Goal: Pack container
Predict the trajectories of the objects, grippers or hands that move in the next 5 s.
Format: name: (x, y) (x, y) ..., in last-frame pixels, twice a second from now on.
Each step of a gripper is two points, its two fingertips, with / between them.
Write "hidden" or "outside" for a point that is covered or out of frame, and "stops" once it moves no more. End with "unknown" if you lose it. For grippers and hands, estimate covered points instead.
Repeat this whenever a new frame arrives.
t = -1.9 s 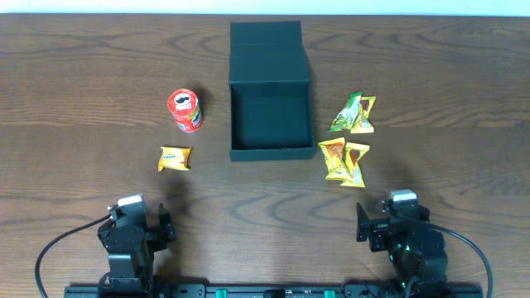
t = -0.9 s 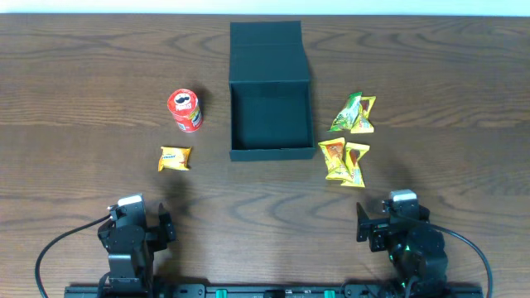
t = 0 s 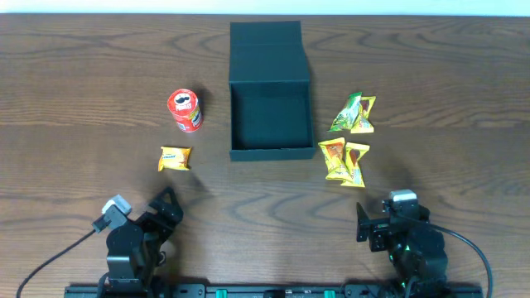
red Pringles can: (185, 110) (185, 110) (185, 110) (185, 110) (185, 110) (185, 110) (185, 110) (185, 110) (185, 110) (191, 89) (201, 30)
robot's left gripper: (149, 211)/(170, 188) (150, 174)/(179, 157) (138, 95)/(180, 98) (161, 98)/(198, 108) (166, 107)/(201, 116) (168, 107)/(203, 115) (165, 112)/(199, 118) (172, 113)/(198, 117) (173, 114)/(197, 117) (179, 87)/(202, 85) (202, 35)/(210, 19)

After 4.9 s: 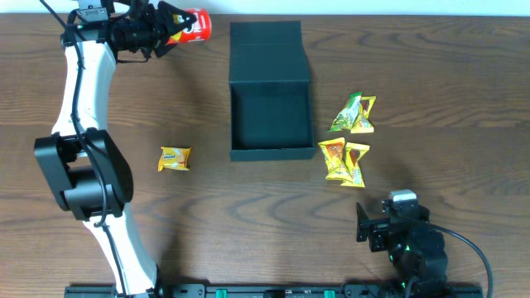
red Pringles can: (187, 26) (258, 43) (282, 72) (288, 75) (294, 79) (290, 86) (285, 94) (284, 99) (286, 99) (287, 102) (288, 105)
robot's left gripper: (188, 35)/(197, 20) (259, 54)/(266, 35) (282, 81)/(290, 60) (296, 86)/(305, 64) (295, 89)/(304, 67) (284, 85)/(294, 62) (284, 105)/(293, 84) (284, 108)/(292, 86) (285, 109)/(293, 87) (286, 116)/(295, 94) (288, 117)/(296, 95)

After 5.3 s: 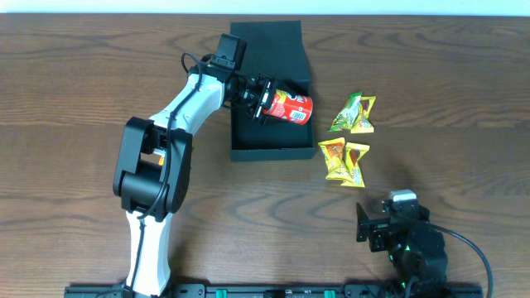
red Pringles can: (288, 107) (283, 108) (277, 110) stops
robot's left gripper: (288, 117)/(296, 95) (285, 124)/(299, 88) (289, 100)/(303, 66) (190, 112)/(230, 91) (153, 134)/(197, 134) (159, 162)/(199, 164) (156, 161)/(193, 161) (157, 152)/(194, 155) (158, 163)/(195, 166) (157, 167)/(194, 167) (165, 166)/(187, 166)

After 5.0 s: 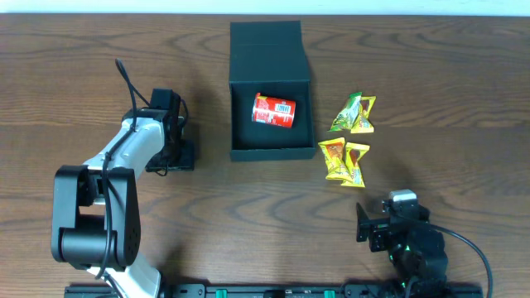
small yellow snack packet: hidden hidden hidden (212, 147) (212, 147) (212, 147) hidden hidden hidden hidden (218, 104)
robot's left gripper: (165, 166)/(188, 166) (165, 155)/(183, 155) (186, 104)/(207, 106) (196, 111)/(219, 113) (187, 130)/(217, 150) (199, 123)/(221, 150) (204, 130)/(226, 157) (203, 134)/(225, 160) (204, 137)/(219, 154) (206, 127)/(220, 141) (206, 99)/(220, 106)

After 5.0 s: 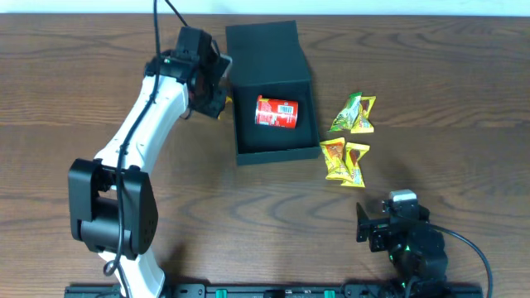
small yellow snack packet: (218, 104) (235, 100) (251, 118) (249, 129) (259, 137) (259, 138) (258, 143) stops
robot's left gripper: (206, 97)/(221, 103) (227, 100)/(243, 101) (235, 114)/(253, 111) (239, 126)/(256, 123) (251, 134)/(268, 131) (249, 137)/(265, 134) (243, 139)/(267, 135) (241, 136)/(266, 133) (251, 108)/(287, 116) (254, 111)/(288, 121) (257, 108)/(286, 114)

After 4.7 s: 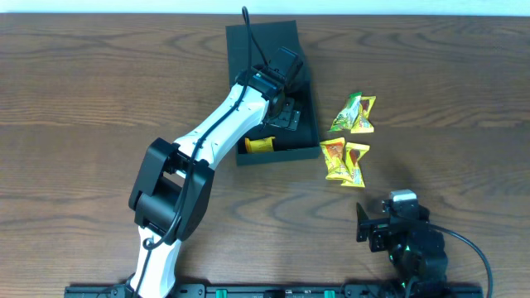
red Pringles can: hidden (277, 113) (277, 113) (277, 113) (287, 115) (295, 116) (292, 117) stops
robot's left gripper: (256, 109)/(290, 119) (254, 104)/(278, 109) (240, 94)/(241, 94) (244, 105)/(245, 105) (265, 117)/(266, 117) (269, 124)/(269, 124) (251, 136)/(251, 136) (241, 137)/(242, 138) (271, 78)/(272, 78) (288, 86)/(289, 86) (289, 83)/(290, 83)

